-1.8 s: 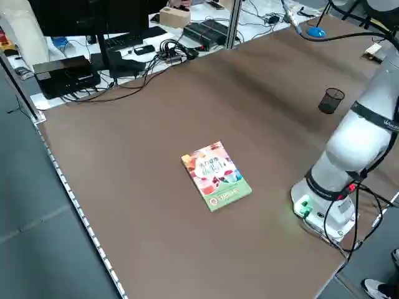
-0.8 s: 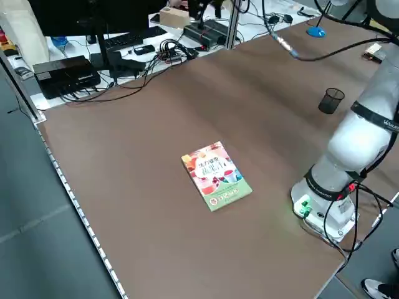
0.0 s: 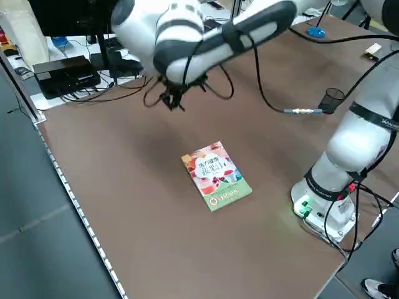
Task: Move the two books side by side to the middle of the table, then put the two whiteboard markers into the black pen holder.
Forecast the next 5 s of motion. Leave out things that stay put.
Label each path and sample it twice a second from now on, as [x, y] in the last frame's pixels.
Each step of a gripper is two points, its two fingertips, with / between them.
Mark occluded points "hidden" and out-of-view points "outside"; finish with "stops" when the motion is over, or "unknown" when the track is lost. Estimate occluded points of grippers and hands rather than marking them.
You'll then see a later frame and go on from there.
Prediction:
colorful pink and green book: [216, 176] [216, 176] [216, 176] [216, 176] [216, 176] [216, 176] [222, 173] [227, 157] [233, 122] [238, 87] [246, 83]
dark book with cream band: [383, 57] [383, 57] [383, 57] [383, 57] [384, 57] [384, 56] [385, 52] [385, 42] [386, 23] [387, 4] hidden
left gripper: [171, 110]/[185, 111] [176, 134]/[186, 132] [182, 159]/[188, 154] [187, 173]/[190, 166] [191, 172]/[192, 164] [195, 171]/[194, 161] [200, 163]/[199, 157] [207, 144]/[206, 140] [215, 110]/[215, 105] [224, 75]/[223, 70] [233, 73]/[233, 69]

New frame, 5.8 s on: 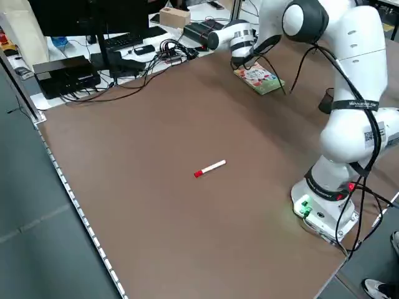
dark book with cream band: hidden hidden [281, 57] [280, 63] [279, 68] [278, 70] stops
white marker with red cap: [209, 168] [209, 168] [209, 168] [209, 168] [209, 168] [209, 168] [209, 168] [209, 168] [209, 168] [208, 155] [206, 134]
left gripper: [248, 70]/[248, 66] [233, 66]/[237, 63] [217, 61]/[225, 60] [209, 60]/[211, 55] [207, 79]/[205, 70] [208, 109]/[206, 98] [209, 137]/[206, 124] [208, 153]/[205, 142] [208, 169]/[205, 160] [205, 162]/[203, 155] [202, 140]/[200, 134]

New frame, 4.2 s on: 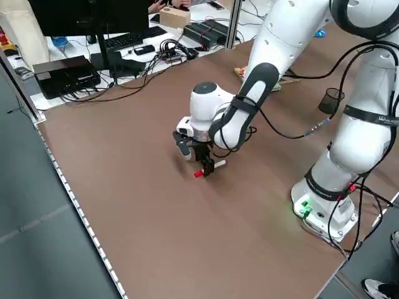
white marker with red cap: [209, 168] [207, 147] [205, 126] [221, 103] [248, 79] [279, 64] [316, 65] [331, 80] [332, 85] [329, 87] [327, 89]
left gripper: [208, 175]/[204, 168] [204, 153]/[202, 147] [200, 131]/[199, 126] [215, 107]/[214, 102] [242, 82]/[241, 78] [273, 66]/[272, 62] [310, 64]/[309, 60] [325, 79]/[324, 75] [327, 83]/[325, 79] [325, 84]/[323, 81] [323, 86]/[321, 83]

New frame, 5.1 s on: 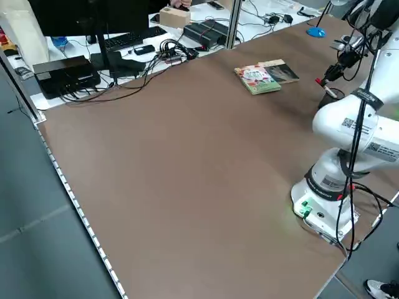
white marker with red cap: [327, 89] [327, 91] [328, 93] [330, 96] stops
left gripper: [323, 86]/[321, 83] [324, 88]/[322, 85] [325, 85]/[322, 81] [327, 79]/[321, 73] [311, 62]/[304, 56] [284, 39]/[276, 34] [257, 17]/[247, 11] [235, 10]/[222, 9] [218, 14]/[199, 20] [223, 17]/[205, 24] [229, 21]/[211, 28]

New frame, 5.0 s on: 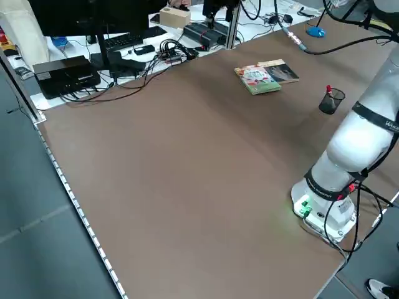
white marker with red cap: hidden hidden [338, 26] [339, 43] [340, 58] [340, 73] [340, 84] [340, 91] [338, 94] [336, 96] [334, 96]
left gripper: [229, 21]/[211, 28] [233, 22]/[216, 29] [236, 23]/[219, 29] [235, 23]/[218, 29] [235, 23]/[217, 28] [235, 21]/[217, 27] [234, 18]/[215, 24] [233, 15]/[213, 22] stops
right gripper: outside outside [344, 28]/[340, 24] [346, 50]/[342, 46] [348, 70]/[343, 65] [347, 82]/[343, 78] [348, 91]/[344, 87] [348, 96]/[344, 92] [343, 98]/[339, 93] [342, 99]/[336, 93] [343, 101]/[335, 92]

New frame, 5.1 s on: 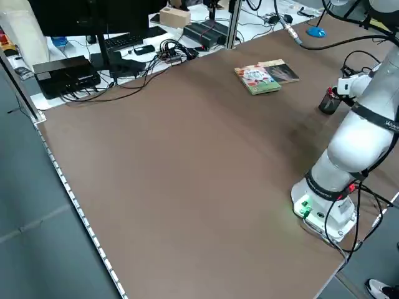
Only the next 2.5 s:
left gripper: [231, 12]/[212, 20] [231, 12]/[212, 19] [231, 11]/[211, 17] [232, 9]/[212, 15] [232, 6]/[213, 13] [233, 4]/[215, 10]
right gripper: [343, 101]/[335, 92] [340, 66]/[333, 59] [336, 32]/[330, 27] [334, 11]/[329, 7] outside outside

